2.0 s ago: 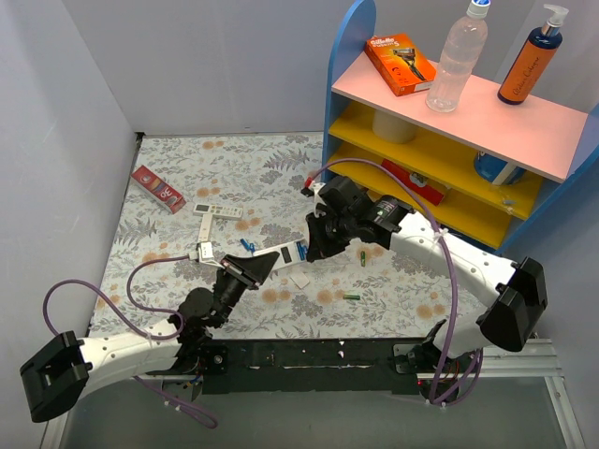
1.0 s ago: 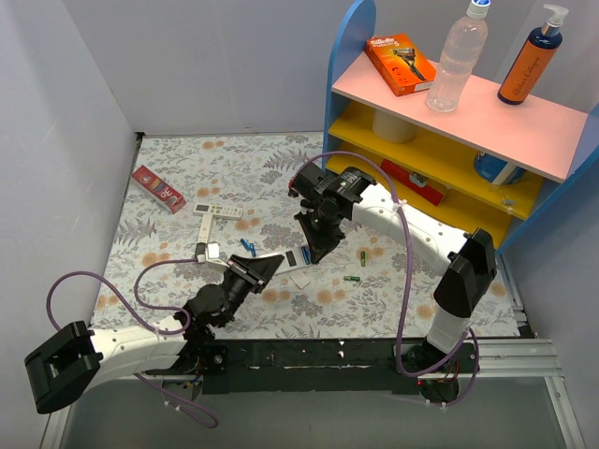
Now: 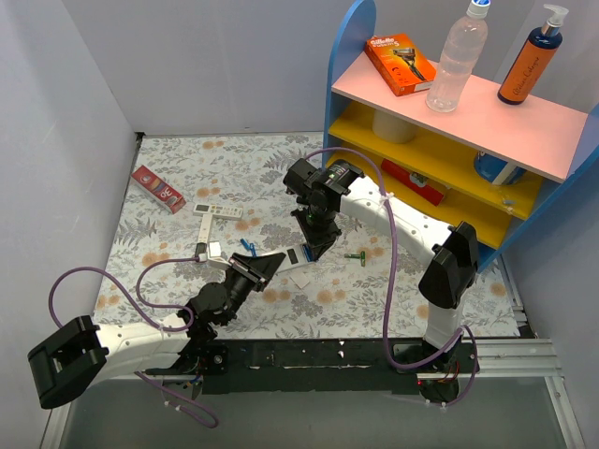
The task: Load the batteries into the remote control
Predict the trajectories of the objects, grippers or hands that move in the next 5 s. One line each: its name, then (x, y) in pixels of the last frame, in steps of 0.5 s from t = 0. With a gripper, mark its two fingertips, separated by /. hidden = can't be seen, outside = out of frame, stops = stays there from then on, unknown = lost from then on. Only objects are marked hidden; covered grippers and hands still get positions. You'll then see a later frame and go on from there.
green battery: (352, 255) (352, 243) (353, 231) hidden hidden hidden hidden hidden hidden hidden hidden
robot's right gripper: (314, 257)/(315, 257) (313, 256)/(314, 256) (309, 255)/(316, 252) (296, 248)/(318, 239) (317, 261)/(330, 237) (325, 267)/(326, 249) (323, 270)/(323, 257) (322, 271)/(321, 258) (320, 268)/(319, 259) (318, 264)/(318, 259) (318, 259)/(318, 257)

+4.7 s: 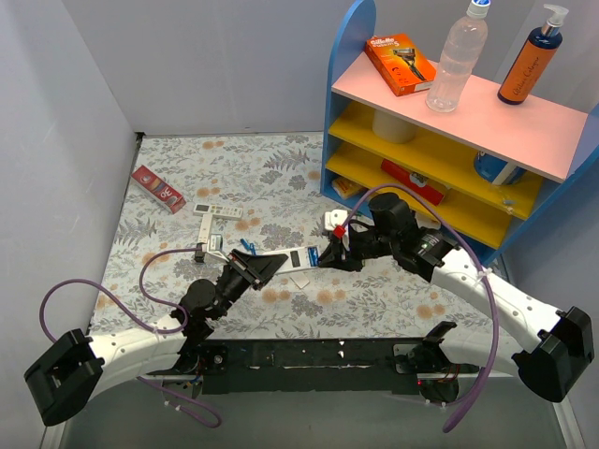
robot's left gripper: (287, 257)/(287, 255) (286, 256)/(287, 254) (286, 258)/(287, 256) (286, 264)/(288, 262) (287, 269)/(289, 268) (283, 265)/(284, 264) (282, 262)/(282, 260) stops
robot's right gripper: (318, 263)/(318, 259) (318, 256)/(318, 256) (316, 256)/(316, 256) (315, 265)/(315, 265) (314, 274)/(315, 272) (307, 258)/(311, 254) (311, 255)/(322, 246) (311, 259)/(318, 253) (311, 259)/(314, 256) (308, 260)/(313, 255) (307, 252)/(310, 249)

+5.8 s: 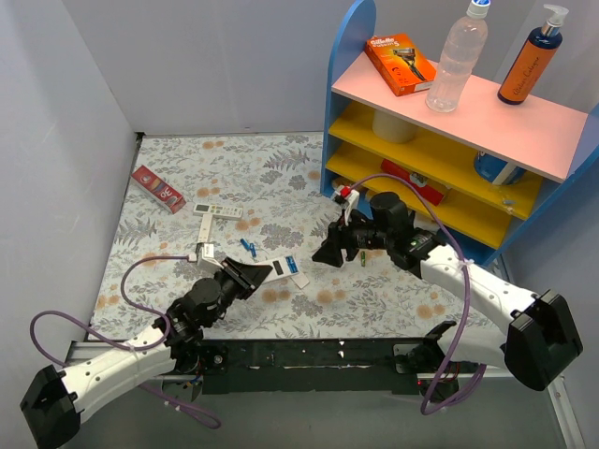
white remote control: (273, 269) (252, 276) (249, 277) (255, 276) (273, 276) (280, 280) (275, 285) (282, 282) (291, 276) stops
blue battery: (291, 265) (269, 271) (265, 272) (272, 272) (291, 274) (297, 276) (292, 279) (300, 277) (310, 274) stops
white battery cover: (299, 279) (299, 279) hidden hidden hidden hidden hidden hidden hidden (327, 278) (327, 278)
robot's left gripper: (267, 267)/(270, 265) (248, 274)/(252, 272) (245, 275)/(249, 272) (249, 275)/(253, 272) (270, 273)/(273, 270) (274, 285)/(291, 271) (252, 287)/(273, 268) (263, 278)/(288, 263) (259, 276)/(287, 263) (239, 253)/(269, 241) (187, 226)/(221, 214)
robot's right gripper: (312, 257)/(321, 245) (300, 281)/(309, 265) (295, 287)/(308, 271) (302, 282)/(309, 275) (324, 276)/(332, 269) (338, 278)/(346, 272) (333, 282)/(341, 276) (325, 283)/(335, 277) (320, 286)/(337, 274) (330, 274)/(337, 251) (335, 283)/(335, 257)

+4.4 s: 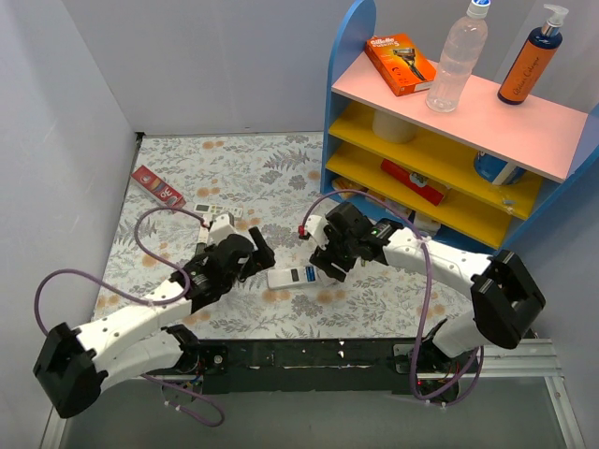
robot's left gripper: (241, 262)/(271, 251) (194, 225)/(227, 214) (177, 229)/(212, 217) stops
robot's right gripper: (328, 275)/(336, 254) (335, 281)/(335, 255) (328, 282)/(327, 258) (326, 286)/(323, 265) (326, 287)/(323, 268) (330, 290)/(328, 273) (328, 289)/(328, 274) (331, 287)/(330, 271) (318, 272)/(317, 256) (318, 276)/(315, 261) (316, 278)/(314, 263)

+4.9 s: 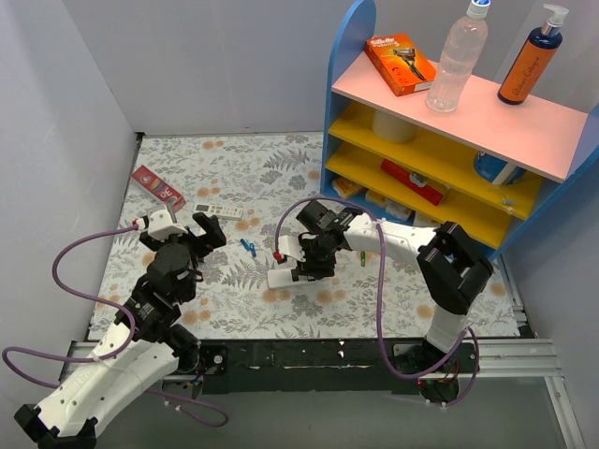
robot's left gripper: (179, 227)/(214, 215) (179, 227)/(215, 215) (180, 227)/(215, 215) (180, 227)/(215, 215) (179, 227)/(214, 215) (179, 227)/(214, 215) (179, 227)/(214, 215) (179, 227)/(214, 215) (180, 227)/(214, 215) (184, 228)/(218, 215) (228, 267)/(247, 253)

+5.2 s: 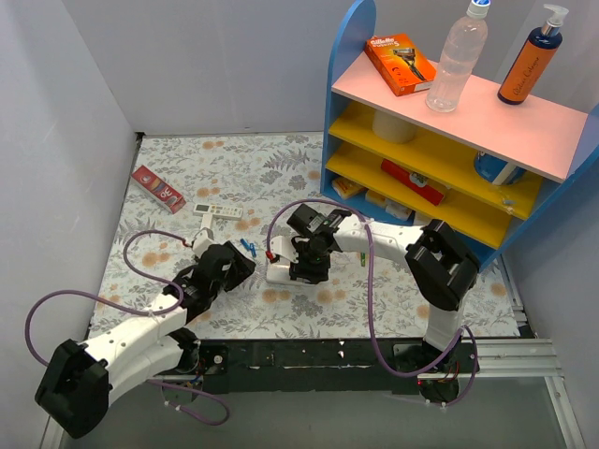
robot's left gripper: (241, 272)/(253, 263) (259, 275)/(265, 271) (265, 273)/(266, 272) (266, 273)/(267, 272) (268, 274)/(269, 273) (268, 274)/(269, 273) (269, 275)/(270, 274) (268, 279)/(272, 275) (262, 281)/(275, 271) (265, 278)/(276, 270) (267, 279)/(277, 272)
robot's right gripper: (313, 282)/(313, 267) (313, 282)/(312, 267) (313, 283)/(312, 267) (313, 283)/(314, 268) (315, 284)/(316, 269) (315, 284)/(316, 268) (314, 286)/(315, 268) (307, 271)/(316, 250) (316, 273)/(331, 265) (313, 266)/(326, 262) (315, 267)/(328, 264)

